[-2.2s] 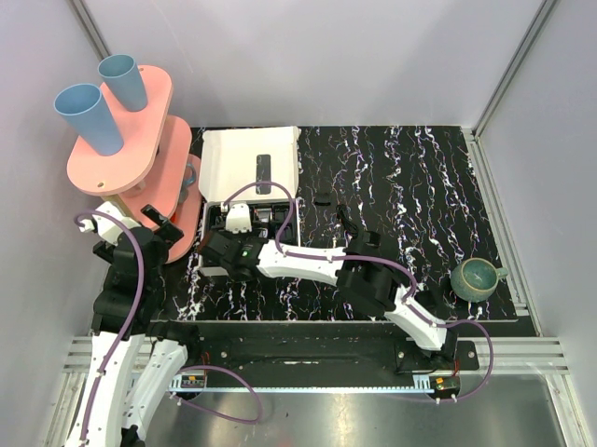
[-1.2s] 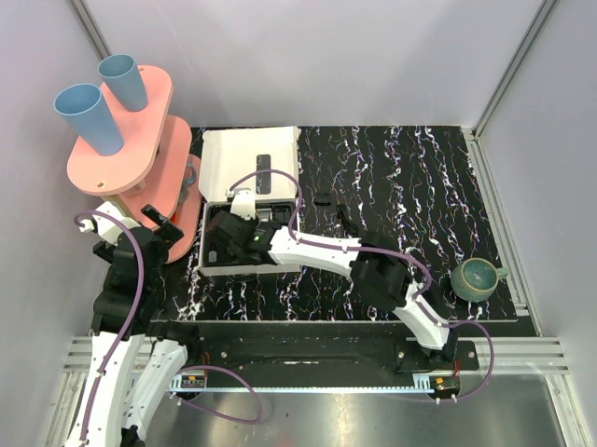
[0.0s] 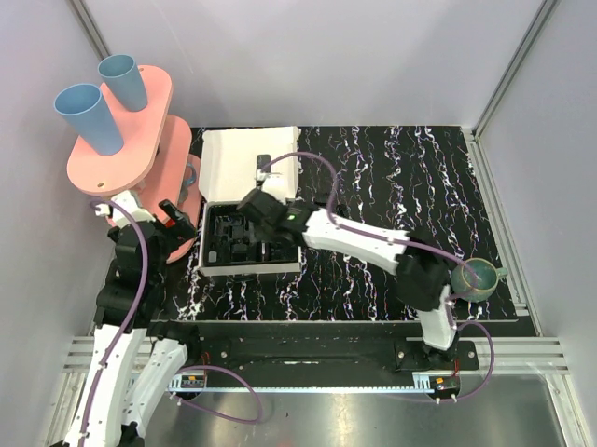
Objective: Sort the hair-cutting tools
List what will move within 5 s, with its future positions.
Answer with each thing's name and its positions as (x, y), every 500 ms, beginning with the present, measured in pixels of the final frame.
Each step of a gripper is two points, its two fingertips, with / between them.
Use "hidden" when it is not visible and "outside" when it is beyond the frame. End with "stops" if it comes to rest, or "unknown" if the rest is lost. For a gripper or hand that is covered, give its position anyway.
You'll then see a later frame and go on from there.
coiled black cord: (347, 221) hidden (347, 221) (347, 221) (348, 221) (330, 209) (268, 201) (248, 212) (232, 222) stops
robot's left gripper: (153, 232)/(185, 215) (193, 227)/(224, 220) (221, 246)/(248, 241) (219, 249)/(249, 247) (208, 245)/(240, 243) (197, 241)/(230, 238) (178, 244)/(212, 235) (173, 246)/(207, 235) stops
robot's right gripper: (255, 232)/(273, 231) (322, 232)/(347, 234) (340, 230)/(366, 230) (339, 218)/(362, 215) (344, 217)/(350, 216) (334, 210)/(336, 210) (262, 200)/(264, 199) (226, 209)/(228, 208) (223, 219)/(226, 217) (223, 224)/(230, 218) (219, 223)/(236, 213)

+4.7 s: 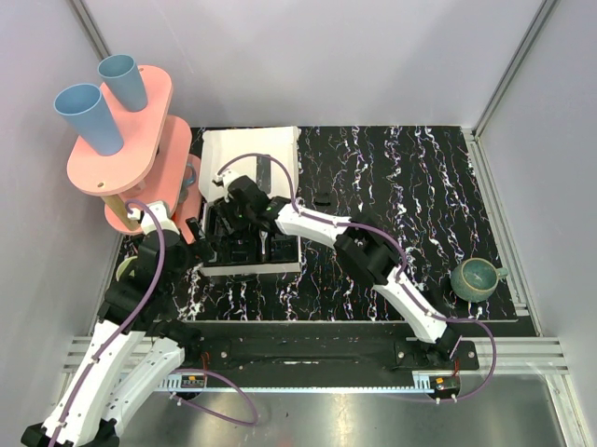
robot's left gripper: (172, 249)/(206, 238) (171, 249)/(205, 238) (170, 249)/(205, 237) (170, 249)/(205, 237) (188, 251)/(221, 242) (227, 282)/(258, 274) (232, 276)/(261, 266) (233, 273)/(263, 267) (243, 280)/(273, 277) (250, 284)/(267, 282) (260, 284)/(265, 284)
robot's right gripper: (221, 225)/(232, 218) (220, 213)/(236, 203) (224, 213)/(230, 210) (225, 218)/(238, 212) (234, 205)/(255, 198) (294, 239)/(316, 235) (302, 247)/(323, 243) (302, 248)/(323, 244) stops

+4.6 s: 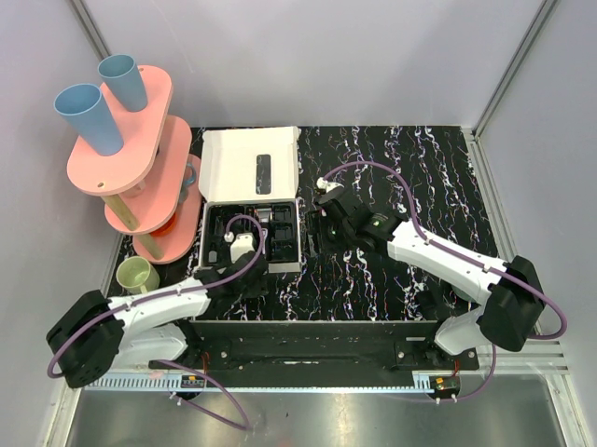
robot's left gripper: (251, 285)/(265, 283) (262, 285)/(267, 285) (263, 263)/(268, 263) (242, 214)/(247, 213) (248, 209)/(253, 209) (251, 207)/(255, 207) (247, 210)/(251, 210) (246, 212)/(251, 212) (245, 216)/(255, 215) (243, 213)/(253, 212) (250, 209)/(250, 209)
robot's right gripper: (304, 250)/(325, 247) (305, 251)/(327, 248) (310, 251)/(331, 248) (314, 250)/(336, 247) (318, 250)/(340, 247) stops

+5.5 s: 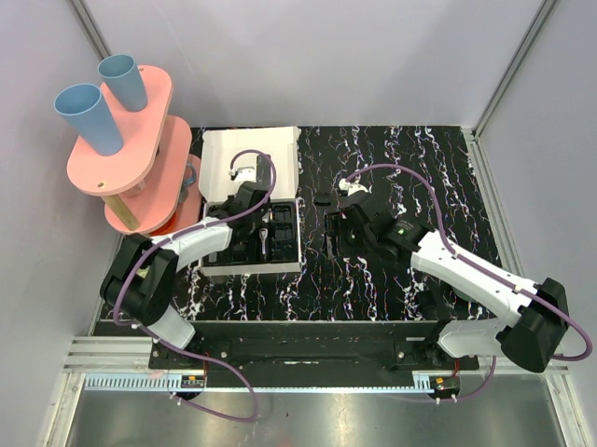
black comb attachment: hidden hidden hidden hidden (371, 239) (371, 239) (371, 239) (369, 238) (362, 231) (330, 224) (286, 221)
robot's left gripper: (250, 214)/(251, 214) (250, 214)/(251, 214) (248, 215)/(249, 215) (226, 193)/(254, 187) (204, 200)/(238, 195) (209, 216)/(243, 216) (212, 217)/(246, 219) (213, 218)/(246, 220) (213, 219)/(247, 220) (212, 218)/(246, 219) (206, 219)/(240, 218)
robot's right gripper: (322, 250)/(344, 248) (322, 250)/(344, 247) (322, 250)/(344, 247) (347, 238)/(371, 239) (362, 248)/(390, 249) (360, 234)/(387, 238) (362, 236)/(384, 240) (361, 236)/(378, 240) (354, 231)/(370, 235) (326, 219)/(342, 223) (278, 220)/(294, 222)

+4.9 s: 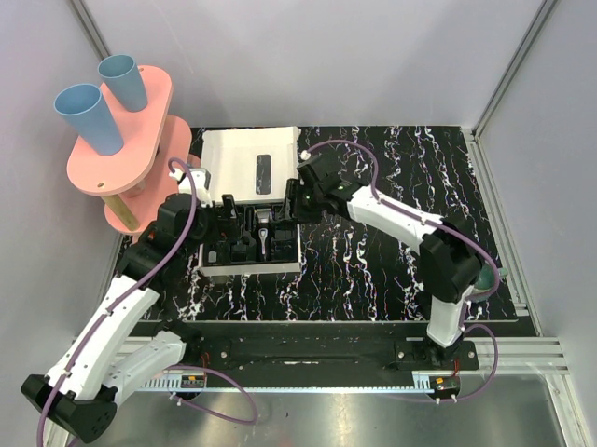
robot's right gripper: (280, 219)/(296, 221) (276, 227)/(291, 229) (274, 228)/(289, 230) (273, 226)/(290, 228) (273, 229)/(290, 231) (271, 232)/(295, 233) (274, 227)/(300, 228) stops

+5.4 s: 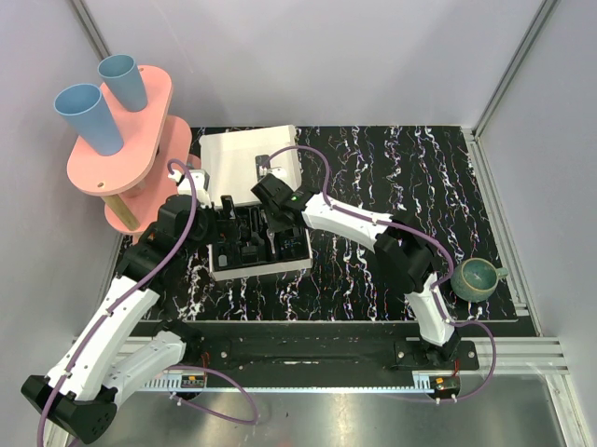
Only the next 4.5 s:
robot's right gripper: (273, 227)/(283, 224) (280, 227)/(284, 226) (281, 227)/(285, 227) (282, 227)/(285, 226) (285, 228)/(292, 226) (281, 225)/(294, 222) (303, 194)/(323, 193) (322, 193)/(348, 195) (311, 189)/(336, 190) (316, 197)/(337, 196)

